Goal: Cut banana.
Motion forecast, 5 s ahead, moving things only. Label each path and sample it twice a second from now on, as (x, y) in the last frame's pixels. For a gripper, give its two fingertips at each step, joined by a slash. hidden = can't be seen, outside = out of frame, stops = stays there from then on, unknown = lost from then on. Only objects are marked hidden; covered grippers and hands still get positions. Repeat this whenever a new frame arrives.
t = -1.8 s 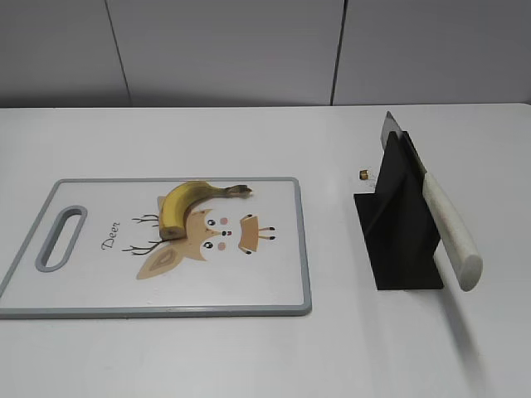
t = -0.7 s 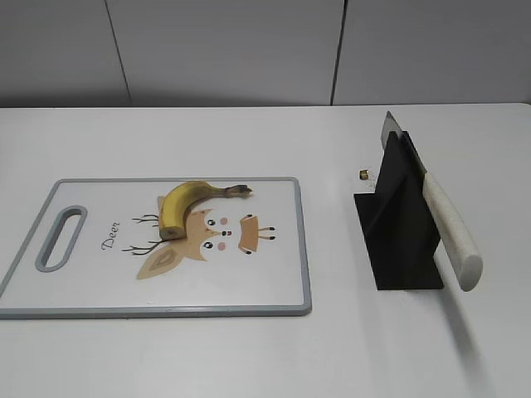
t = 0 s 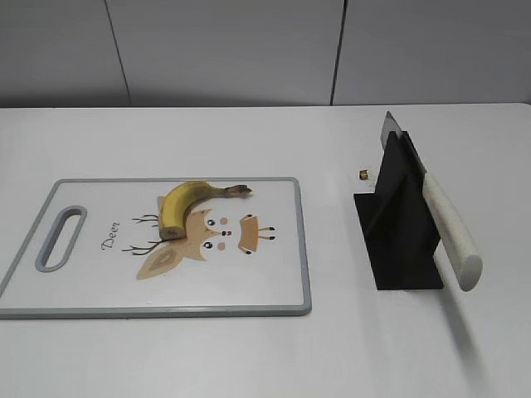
robot's right gripper: outside outside outside (528, 228)/outside (454, 213)/(516, 206) (434, 225)/(493, 221) (417, 256)/(473, 255) (424, 264)/(461, 264) (425, 269)/(460, 269) (423, 257)/(458, 256) (427, 263)/(456, 263)

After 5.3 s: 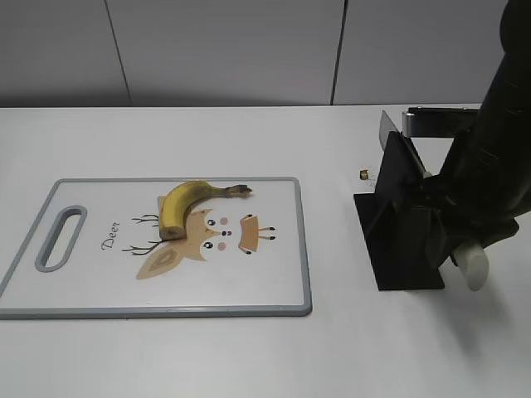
knife with white handle: (436, 202) (443, 200) (452, 182) (462, 143) (464, 104) (441, 65) (418, 26) (344, 26) (277, 69) (239, 106) (221, 118)
robot's left gripper: outside outside outside outside outside outside outside outside (11, 19)/(27, 80) (68, 68)/(71, 120) (100, 105)/(101, 151)
robot's right gripper: (435, 264)/(451, 264) (440, 253)/(457, 254) (448, 226)/(466, 227) (450, 168)/(468, 169) (480, 139)/(499, 139) (477, 98)/(495, 97) (438, 63)/(452, 58) (399, 64)/(406, 52) (343, 96)/(344, 85) (309, 125)/(307, 115) (292, 138)/(290, 128)

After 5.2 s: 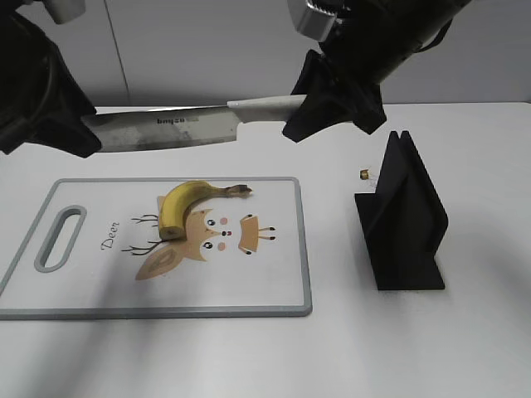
knife with white handle: (216, 122) (204, 126) (205, 144) (202, 167) (202, 184) (206, 191) (207, 195) (207, 202) (207, 208) (206, 216) (206, 223)
robot's left gripper: (102, 109)/(102, 154) (101, 134)/(101, 136) (106, 151)/(106, 151) (112, 167)/(112, 167) (115, 193)/(115, 193) (120, 198)/(120, 198) (125, 205)/(125, 205) (125, 209)/(125, 209) (132, 226)/(132, 226) (134, 227)/(134, 228) (129, 230)/(129, 230)
robot's right gripper: (287, 137)/(285, 127) (279, 141)/(278, 131) (279, 159)/(278, 150) (275, 185)/(274, 176) (277, 200)/(276, 191) (277, 201)/(276, 192) (277, 204)/(277, 195) (276, 213)/(276, 204) (277, 226)/(277, 217) (276, 233)/(276, 225) (278, 235)/(277, 226)

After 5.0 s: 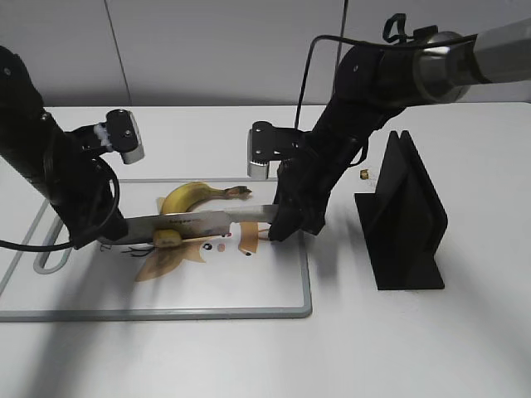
knife with white handle: (206, 223) (212, 224) (217, 226) (215, 212) (210, 164) (232, 120) (275, 98) (349, 105) (425, 112) (468, 125) (471, 140)
banana slice: (167, 238) (175, 243) (183, 249) (179, 236) (166, 184) (174, 130) (200, 99) (265, 90) (351, 86) (409, 96) (420, 108)
robot's left gripper: (129, 229)/(129, 230) (124, 216)/(124, 216) (118, 193)/(119, 207) (107, 151)/(111, 181) (1, 60)/(38, 89) outside outside outside stops
robot's right gripper: (277, 235)/(277, 226) (279, 217)/(278, 208) (288, 223)/(286, 214) (287, 215)/(284, 207) (285, 170)/(285, 161) (295, 123)/(299, 116) (325, 138)/(333, 131) (388, 161)/(400, 155) (442, 155)/(459, 154) (489, 169)/(508, 171) (473, 191)/(491, 194)

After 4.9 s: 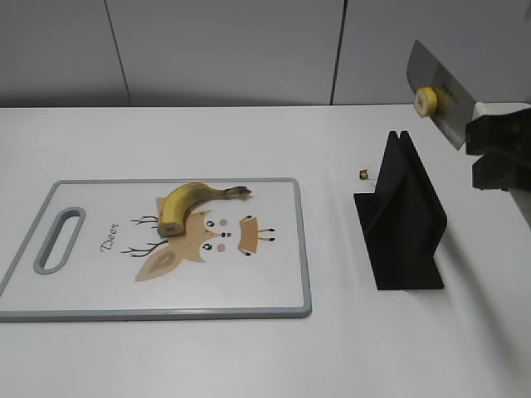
knife with white handle: (476, 133) (458, 158) (453, 172) (449, 186) (442, 195) (436, 200) stops
banana slice: (426, 101) (408, 127) (406, 139) stops
robot's right gripper: (484, 180)/(502, 182) (456, 198)/(473, 200) (452, 210)/(470, 211) (445, 219)/(462, 221) (431, 233)/(447, 234) (430, 234)/(446, 235) (402, 227)/(458, 230) (444, 152)/(509, 142) outside outside outside

